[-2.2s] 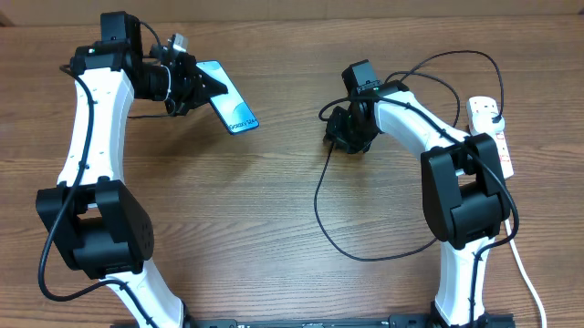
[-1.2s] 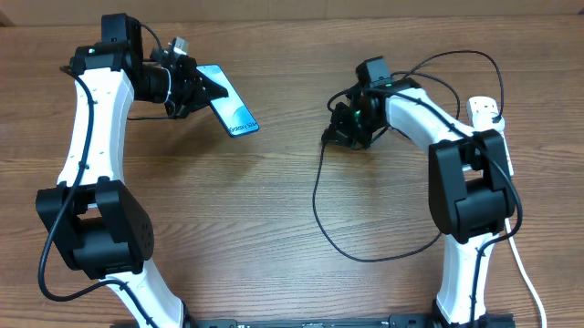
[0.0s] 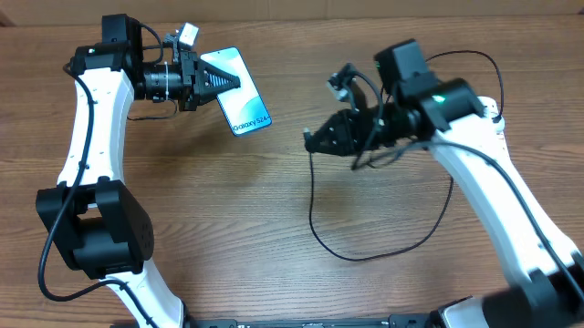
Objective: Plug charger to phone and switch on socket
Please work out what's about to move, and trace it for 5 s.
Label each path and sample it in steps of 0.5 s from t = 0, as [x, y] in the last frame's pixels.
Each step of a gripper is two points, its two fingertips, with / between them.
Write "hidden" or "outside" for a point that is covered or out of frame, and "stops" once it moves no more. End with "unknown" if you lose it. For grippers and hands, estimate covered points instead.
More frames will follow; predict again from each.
Galaxy S24+ smartphone: [235, 91] [245, 94] [261, 95] [267, 89] [278, 94] [284, 101] [283, 108] [282, 109] [281, 105] [284, 104] [290, 107]
black charging cable connector: [308, 139] [339, 162] [322, 170] [306, 159] [293, 164] [290, 167] [291, 170] [297, 166] stops
robot's left gripper: [238, 82]/[238, 82] [250, 85]/[250, 85] [266, 86]/[266, 86] [267, 78]/[267, 77] [279, 81]/[279, 81] [287, 100]/[287, 100] [287, 102]/[287, 101] [286, 98]/[286, 97] [286, 95]/[286, 94] [286, 93]/[286, 93] [295, 98]/[295, 98]
robot's right gripper: [313, 148]/[313, 148] [341, 173]/[341, 173] [323, 179]/[323, 179] [299, 169]/[299, 169] [292, 171]/[292, 171] [292, 175]/[292, 175] [293, 179]/[293, 179] [301, 171]/[301, 171] [302, 172]/[302, 172] [298, 176]/[298, 176] [298, 176]/[298, 176]

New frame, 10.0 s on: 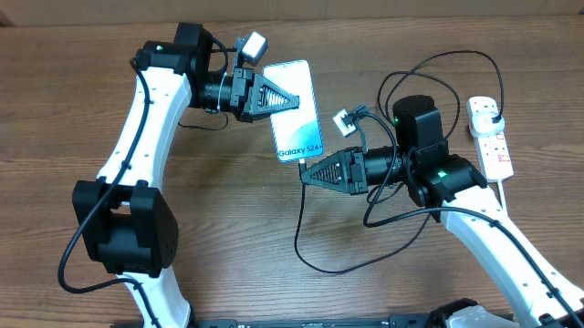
Galaxy S24+ smartphone: [293, 111] [293, 110] [294, 112] [295, 114] [289, 124] [274, 133] [265, 142] [266, 149] [267, 155] [267, 156] [263, 159]
black charging cable connector: [302, 169] [302, 169] [303, 169] [304, 169] [293, 176] [276, 181] [268, 183] [269, 189] [270, 193] stops
robot's left gripper: [298, 101]/[298, 101] [298, 101]/[298, 101] [301, 103]/[301, 103] [301, 102]/[301, 102] [299, 120]/[299, 120] [273, 128]/[274, 128] [264, 137]/[264, 137] [263, 143]/[263, 143] [268, 151]/[270, 150] [263, 153]/[270, 150] [260, 155]/[267, 152]
robot's right gripper: [305, 177]/[305, 177] [304, 175]/[304, 175] [308, 172]/[308, 172] [309, 171]/[309, 171] [315, 165]/[320, 164] [330, 168]/[346, 173] [336, 169]/[355, 175] stops

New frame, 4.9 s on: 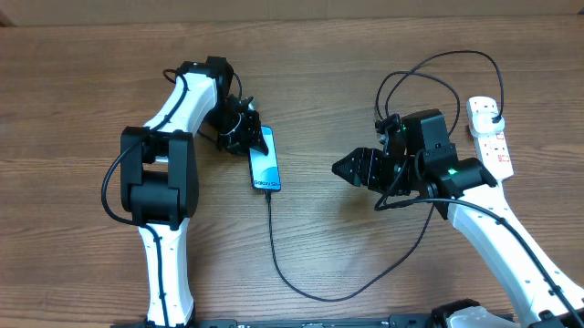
robot's left gripper: [260, 155]/[268, 152] [254, 158]/[264, 154] [244, 160]/[261, 155] [243, 160]/[258, 155] [227, 106]/[240, 103] [208, 58]/[255, 52] [198, 56]/[248, 52] stops
robot's right gripper: [336, 169]/[356, 175] [336, 170]/[356, 176] [336, 171]/[356, 177] [337, 172]/[356, 178] [348, 175]/[363, 179] [444, 131]/[444, 131] [533, 131]/[533, 131] [520, 136]/[520, 136] [511, 137]/[511, 137] [502, 135]/[502, 135] [499, 136]/[499, 136]

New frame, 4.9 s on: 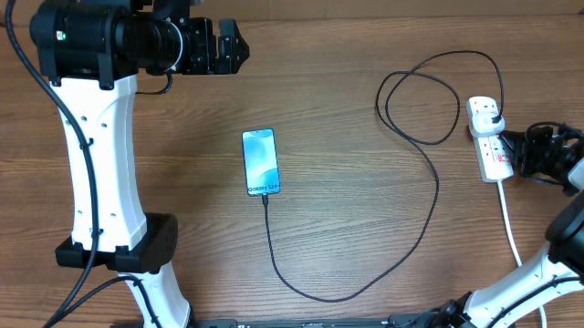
robot's right gripper: [501, 135]/[501, 135] [498, 136]/[498, 136] [535, 126]/[535, 126] [491, 96]/[491, 96] [437, 135]/[437, 135] [470, 201]/[473, 201] [436, 203]/[488, 208] [435, 182]/[486, 187] [413, 184]/[455, 184] stops

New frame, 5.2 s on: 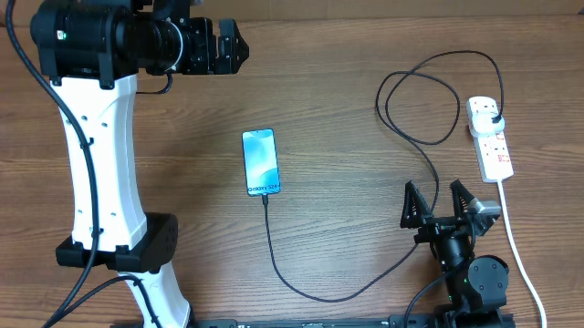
robot's left gripper: [197, 56]/[247, 52] [180, 138]/[236, 141] [153, 215]/[207, 212] [163, 189]/[213, 194] [171, 193]/[217, 198] [163, 192]/[210, 195] [154, 193]/[201, 191] stops

